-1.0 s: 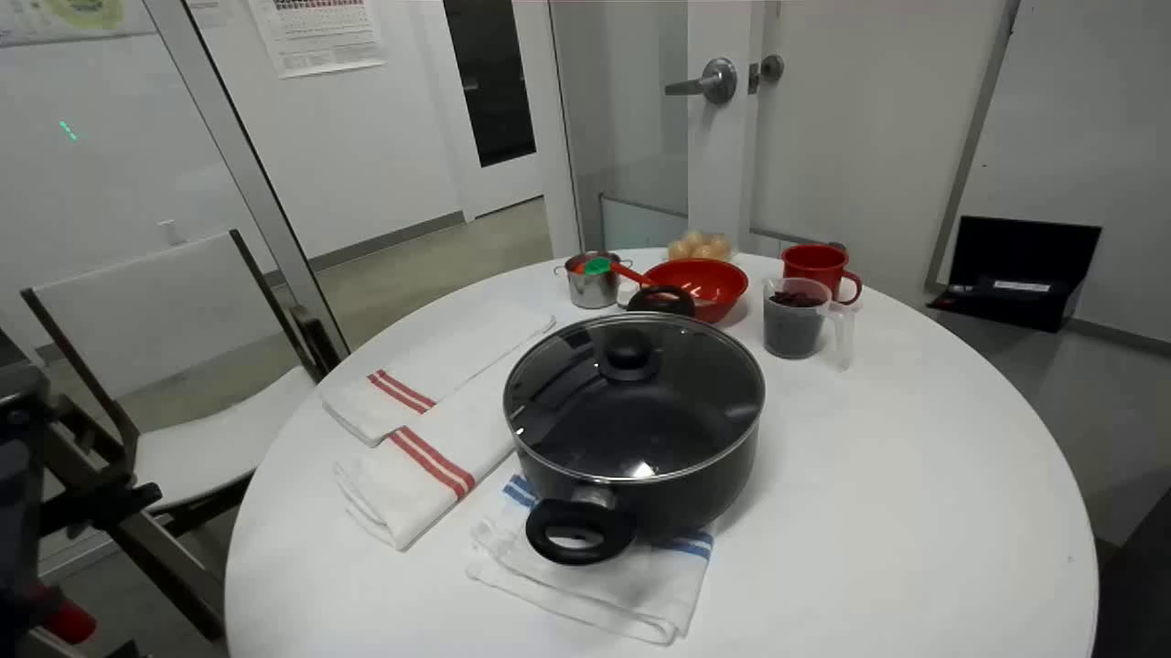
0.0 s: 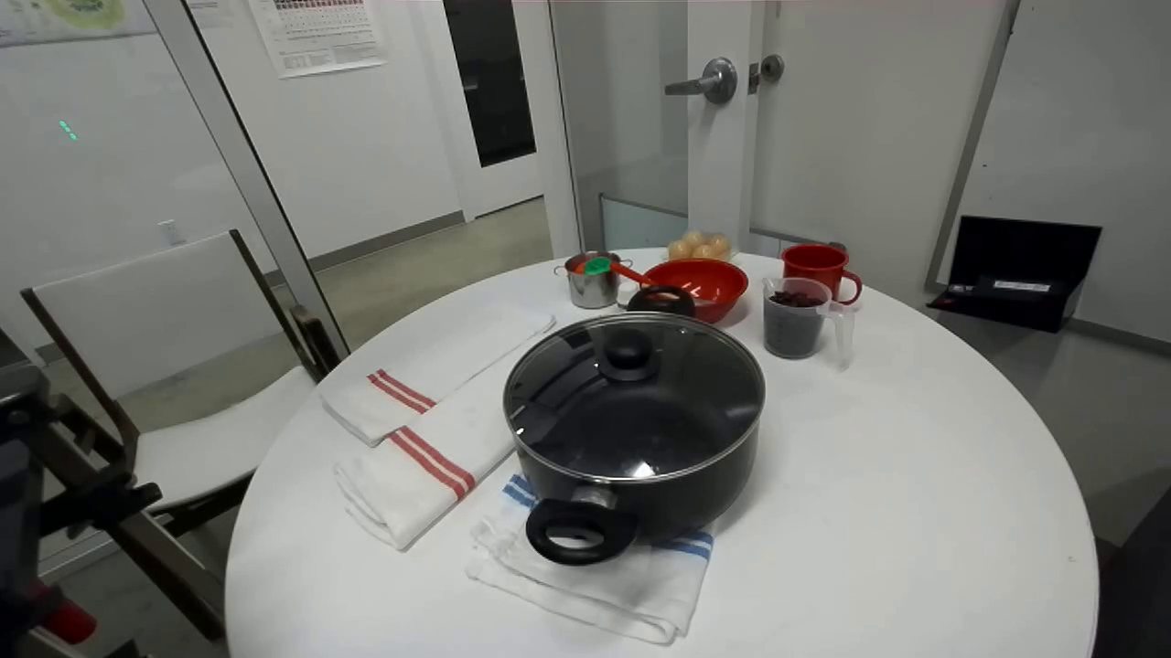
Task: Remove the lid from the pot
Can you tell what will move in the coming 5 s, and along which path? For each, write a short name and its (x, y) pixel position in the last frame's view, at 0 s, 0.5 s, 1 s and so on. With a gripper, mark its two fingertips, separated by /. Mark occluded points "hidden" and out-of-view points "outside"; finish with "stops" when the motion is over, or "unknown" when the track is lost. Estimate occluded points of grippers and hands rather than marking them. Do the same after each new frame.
gripper: outside (181, 17)/(165, 16) (346, 92)/(326, 96) (466, 158)/(441, 152) (555, 218)/(528, 199) (593, 276)/(570, 244) (627, 319)/(602, 282) (639, 350)/(614, 308) (640, 370)/(616, 325) (631, 371)/(612, 333) (631, 371)/(619, 347)

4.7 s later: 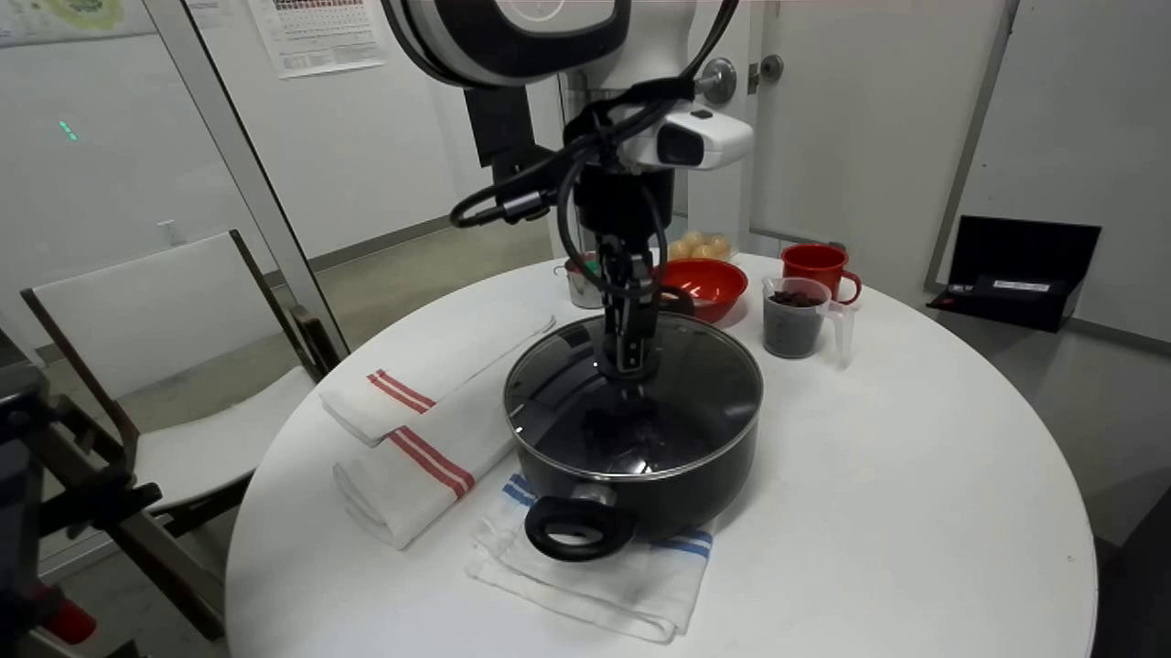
glass lid with black knob: (633, 393) (621, 377) (608, 360) (583, 320) (521, 289) (458, 261) (460, 281) (470, 306) (484, 337) (493, 354) (496, 358)
gripper: (629, 371)/(616, 344) (631, 371)/(619, 347) (623, 357)/(611, 334) (581, 293)/(567, 276) (521, 233)/(505, 226) (459, 231)/(442, 227) (464, 250)/(447, 246) (473, 284)/(455, 279) (489, 321)/(471, 315) (502, 343)/(485, 336) (506, 342)/(485, 333)

